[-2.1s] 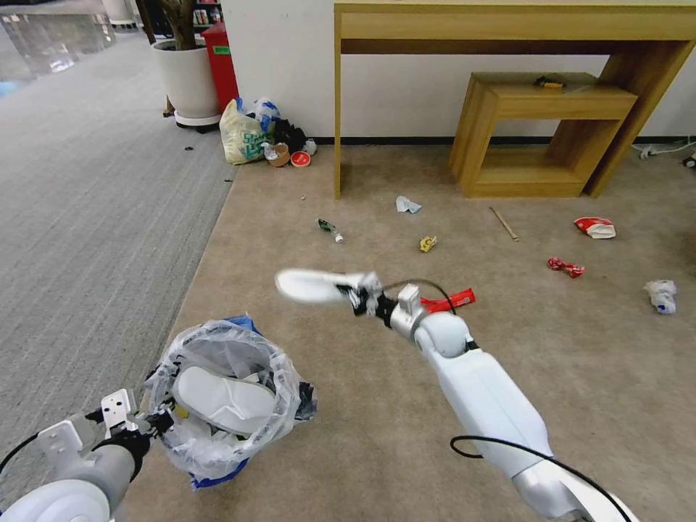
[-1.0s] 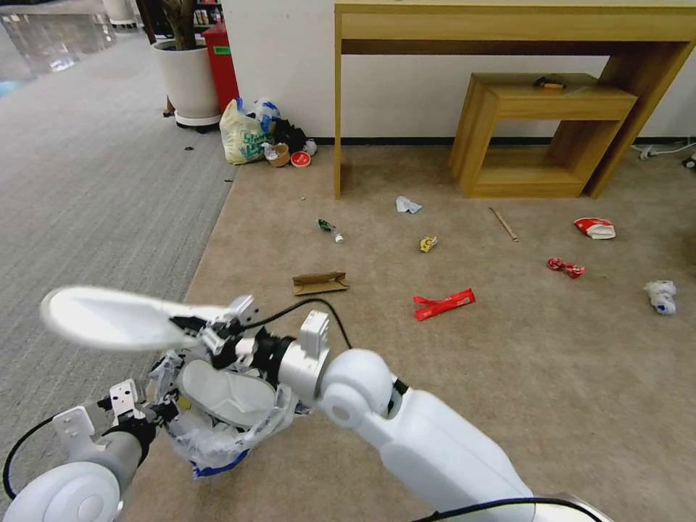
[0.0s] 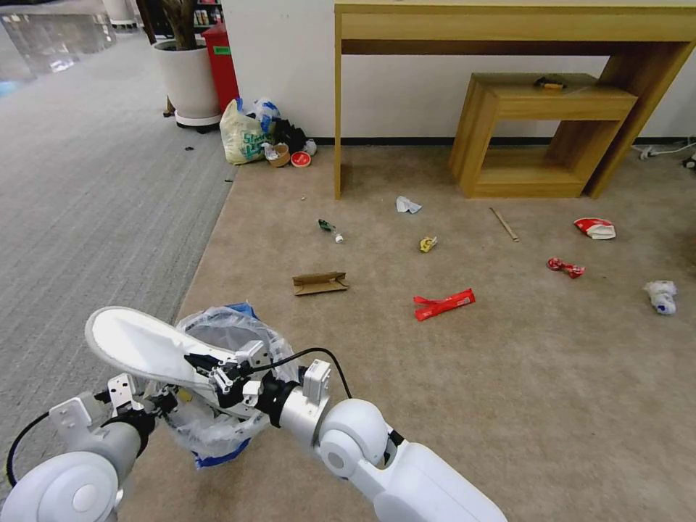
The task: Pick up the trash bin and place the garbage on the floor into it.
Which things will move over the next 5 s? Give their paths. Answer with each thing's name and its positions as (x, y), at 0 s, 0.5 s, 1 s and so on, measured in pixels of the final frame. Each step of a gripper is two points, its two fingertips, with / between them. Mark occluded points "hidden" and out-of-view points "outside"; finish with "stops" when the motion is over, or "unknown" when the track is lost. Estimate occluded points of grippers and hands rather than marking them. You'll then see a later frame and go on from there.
white slipper: (163, 352) (180, 357) (192, 373) (209, 382) (212, 391) (212, 395) (214, 396) stops
brown cardboard piece: (321, 284) (321, 284) (321, 284) (321, 284) (321, 284) (321, 284) (321, 284) (320, 290) (318, 307) (317, 325) (316, 343)
long red wrapper: (445, 304) (445, 304) (445, 304) (445, 304) (445, 304) (445, 304) (445, 304) (446, 312) (451, 331) (456, 352) (461, 372)
crumpled white plastic bag: (661, 296) (661, 296) (661, 296) (661, 296) (661, 296) (661, 296) (661, 296) (668, 304) (683, 322) (691, 333) hidden
robot's right gripper: (189, 357)/(189, 358) (204, 361)/(204, 361) (225, 348)/(205, 362) (272, 293)/(231, 319) (382, 275)/(346, 292) (469, 294)/(427, 304) (495, 303)/(451, 310) (498, 306)/(453, 312) (493, 304)/(448, 310) stops

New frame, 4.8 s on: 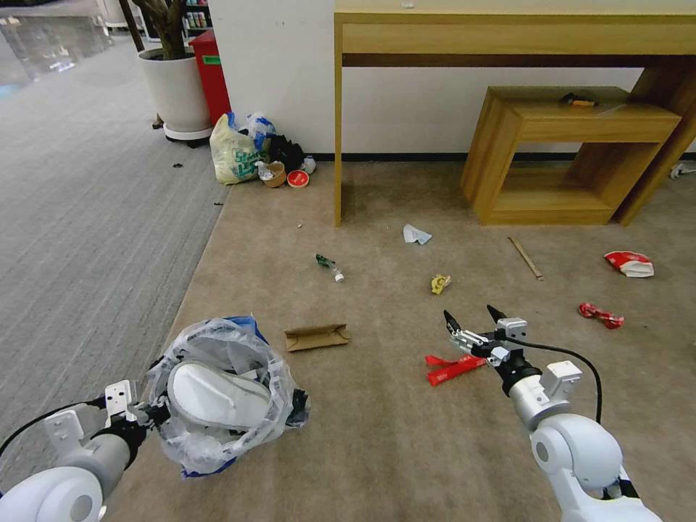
brown cardboard piece: (316, 337) (315, 352) (314, 362) (314, 362) (314, 362) (314, 362) (315, 363) (317, 358) (328, 341) (353, 318) (365, 321)
long red wrapper: (459, 365) (465, 382) (469, 393) stops
robot's left gripper: (173, 391)/(173, 391) (173, 392)/(173, 392) (167, 394)/(167, 394) (160, 399)/(160, 399) (160, 395)/(160, 395) (164, 387)/(164, 387) (165, 386)/(165, 386) (168, 385)/(168, 385) (170, 384)/(170, 384) (174, 380)/(175, 380) (179, 376)/(179, 376)
robot's right gripper: (490, 307)/(447, 313) (485, 311)/(442, 317) (464, 305)/(430, 322) (400, 316)/(376, 338) (355, 331)/(339, 358) (352, 340)/(337, 367) (351, 339)/(339, 355) (346, 351)/(344, 354) (348, 347)/(348, 347) (358, 298)/(358, 298) (347, 257)/(347, 257)

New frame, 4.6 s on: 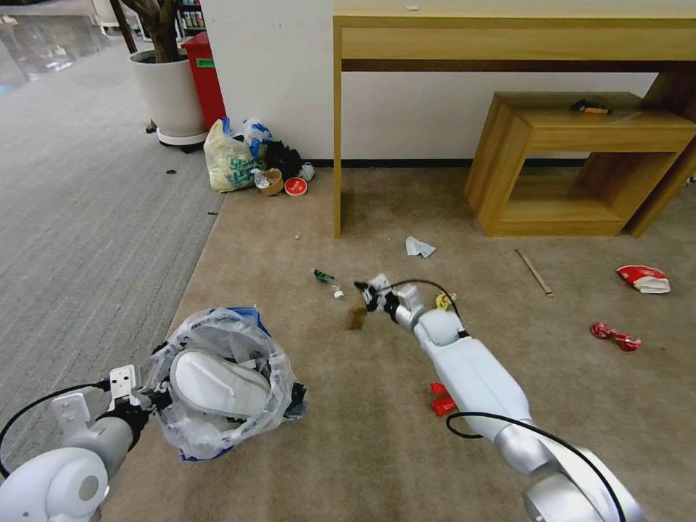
blue trash bin with plastic liner: (226, 383) (228, 386) (229, 389) (231, 391) (233, 394) (234, 394) (240, 392) (244, 391) stops
white slipper: (220, 384) (221, 387) (223, 390) (224, 393) (225, 395) (227, 395) (232, 393) (236, 391) stops
brown cardboard piece: (358, 313) (367, 323) (375, 333) (384, 344) (384, 344) (394, 340) (337, 257) (261, 244) (204, 316) (228, 357) (255, 376)
robot's left gripper: (175, 378)/(175, 378) (179, 378)/(179, 378) (178, 379)/(178, 379) (180, 384)/(180, 384) (182, 386)/(182, 386) (183, 386)/(183, 386) (184, 384)/(184, 384) (200, 379)/(200, 379) stops
robot's right gripper: (357, 284)/(357, 284) (352, 266)/(352, 266) (389, 309)/(377, 316) (411, 336)/(384, 350) (402, 349)/(390, 355) (398, 350)/(398, 350) (376, 270)/(376, 270) (249, 260)/(249, 260) (225, 362)/(225, 362) (237, 367)/(232, 374) (264, 330)/(238, 357)

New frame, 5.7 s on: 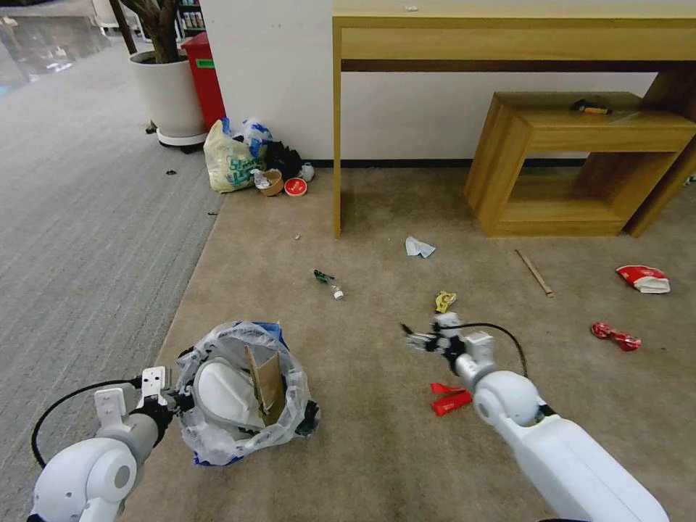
blue trash bin with plastic liner: (246, 393) (249, 393) (250, 395) (253, 394) (253, 394) (253, 396) (254, 397) (258, 397) (264, 399) (271, 400) (274, 398)
white slipper: (237, 394) (239, 394) (240, 396) (244, 395) (244, 396) (244, 397) (245, 398) (248, 398) (254, 400) (260, 400) (264, 398)
brown cardboard piece: (266, 384) (269, 386) (270, 387) (273, 387) (274, 388) (274, 390) (275, 391) (279, 391) (285, 394) (291, 396) (294, 394)
long red wrapper: (469, 393) (469, 393) (469, 393) (469, 393) (472, 390) (469, 377) (469, 347) (431, 281) (344, 254) (287, 286) (271, 322)
robot's left gripper: (196, 382)/(196, 382) (197, 384)/(197, 384) (201, 383)/(201, 383) (204, 382)/(204, 382) (205, 382)/(205, 382) (204, 384)/(204, 384) (204, 384)/(205, 384) (208, 384)/(209, 384) (216, 384)/(217, 384) (226, 384)/(226, 384) (228, 383)/(228, 383)
robot's right gripper: (440, 313)/(404, 324) (485, 367)/(449, 360) (484, 405)/(450, 386) (483, 404)/(460, 390) (478, 393)/(472, 390) (476, 374)/(475, 374) (477, 350)/(477, 350) (445, 279)/(445, 279) (349, 238)/(348, 238) (288, 278)/(287, 278) (269, 318)/(269, 318)

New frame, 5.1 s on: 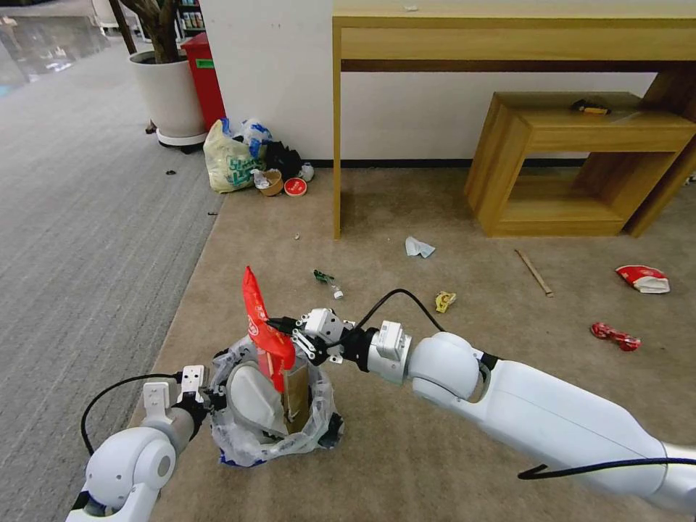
blue trash bin with plastic liner: (275, 398) (276, 396) (282, 393) (281, 392) (275, 394) (268, 397) (270, 400) (273, 402) (277, 408) (279, 412) (280, 415)
white slipper: (264, 398) (265, 397) (271, 395) (270, 393) (264, 395) (257, 400) (259, 403) (261, 406) (265, 412) (267, 415) (268, 418)
brown cardboard piece: (295, 394) (296, 393) (301, 390) (300, 388) (295, 389) (287, 393) (290, 395) (294, 398) (299, 403) (301, 407) (303, 409)
long red wrapper: (268, 329) (274, 355) (278, 377) (271, 388) (261, 394) (254, 398) (256, 401) (258, 405) (262, 413) (264, 417) (265, 420)
crumpled white plastic bag: hidden hidden hidden hidden hidden hidden hidden (693, 381) (627, 381) (553, 380) (500, 381)
robot's right gripper: (270, 323)/(270, 323) (275, 346)/(275, 346) (282, 367)/(282, 367) (289, 355)/(288, 378) (358, 273)/(328, 309) (443, 300)/(403, 312) (475, 318)/(432, 325) (492, 316)/(447, 323) (500, 320)/(455, 328) (505, 324)/(459, 331) (512, 334)/(467, 340)

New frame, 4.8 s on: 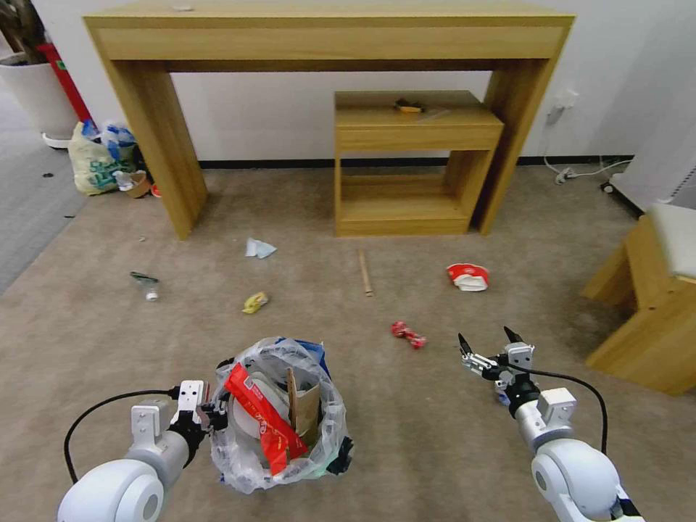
blue trash bin with plastic liner: (281, 413) (278, 418) (276, 422) (275, 423) (275, 422) (278, 417) (283, 407) (294, 391) (295, 381) stops
white slipper: (269, 417) (266, 421) (264, 426) (263, 426) (263, 425) (266, 420) (271, 409) (283, 391) (284, 382) stops
brown cardboard piece: (303, 408) (302, 412) (300, 416) (299, 417) (299, 415) (301, 411) (304, 402) (313, 386) (316, 375) stops
long red wrapper: (265, 419) (264, 422) (264, 426) (263, 426) (264, 425) (266, 420) (272, 410) (284, 393) (283, 381) stops
crumpled white plastic bag: (508, 381) (488, 381) (469, 382) (462, 381) (463, 380) (467, 355) (434, 305) (301, 340) (289, 386) stops
robot's left gripper: (232, 394)/(232, 394) (235, 397)/(235, 397) (227, 400)/(227, 401) (226, 401)/(226, 401) (226, 400)/(226, 400) (230, 395)/(230, 395) (236, 388)/(237, 388) (251, 373)/(251, 373) (253, 362)/(253, 362) (254, 364)/(254, 364) (247, 367)/(247, 367)
robot's right gripper: (507, 329)/(461, 336) (519, 357)/(477, 356) (495, 368)/(459, 368) (480, 374)/(453, 370) (470, 375)/(461, 373) (475, 348)/(475, 348) (432, 278)/(432, 278) (305, 339)/(305, 339) (291, 386)/(291, 387) (306, 365)/(287, 389) (332, 325)/(295, 358)

